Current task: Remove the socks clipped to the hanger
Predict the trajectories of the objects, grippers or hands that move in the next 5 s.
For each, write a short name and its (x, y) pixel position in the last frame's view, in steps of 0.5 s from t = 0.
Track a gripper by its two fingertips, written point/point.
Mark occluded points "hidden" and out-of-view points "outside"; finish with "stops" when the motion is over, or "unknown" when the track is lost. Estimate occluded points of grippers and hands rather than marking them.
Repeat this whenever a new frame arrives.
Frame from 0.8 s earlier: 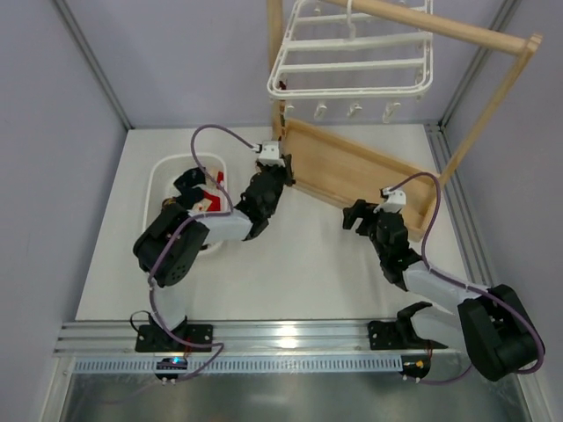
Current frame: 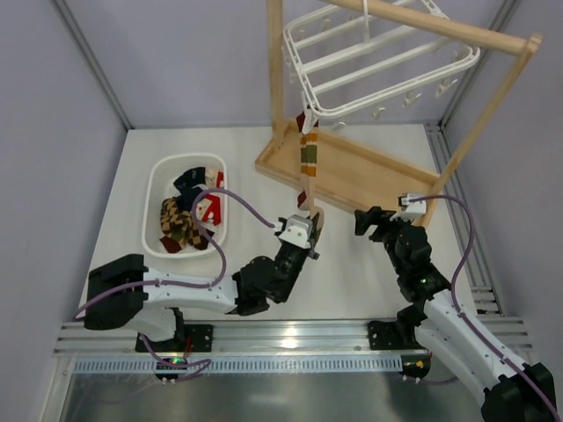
striped sock: (309, 169) (325, 180) (326, 180) (327, 181) (327, 182) (328, 182) (328, 182) (320, 213) (313, 239) (301, 231) (258, 204)
white clip hanger: (376, 58) (368, 51) (357, 51) (365, 53) (361, 51) (360, 50) (355, 48) (356, 49) (359, 51) stops
robot's left gripper: (318, 212)/(319, 212) (318, 232)/(318, 232) (320, 234)/(321, 234) (320, 233)/(320, 234) (323, 234)/(323, 234) (319, 236)/(320, 236) (319, 238)/(319, 238) (318, 239)/(319, 239) (318, 243)/(318, 243) (302, 221)/(302, 221) (271, 187)/(271, 187)
robot's right gripper: (357, 211)/(383, 212) (352, 213)/(378, 211) (360, 182)/(387, 172) (337, 147)/(361, 133) (319, 138)/(344, 128) (319, 124)/(349, 119) (323, 116)/(355, 114) (336, 113)/(355, 113) (344, 110)/(357, 110) (339, 138)/(372, 137) (341, 185)/(371, 185)

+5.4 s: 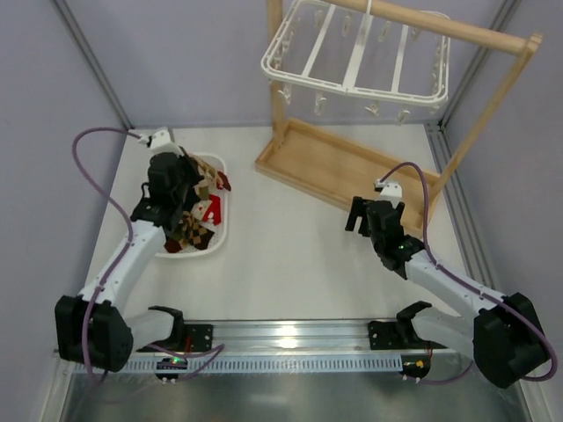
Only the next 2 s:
striped sock: (204, 171) (193, 190) (206, 207) stops
robot's left gripper: (196, 162)/(196, 162) (192, 189)/(193, 189) (182, 202)/(210, 191) (178, 208)/(206, 196) (176, 208)/(204, 196)

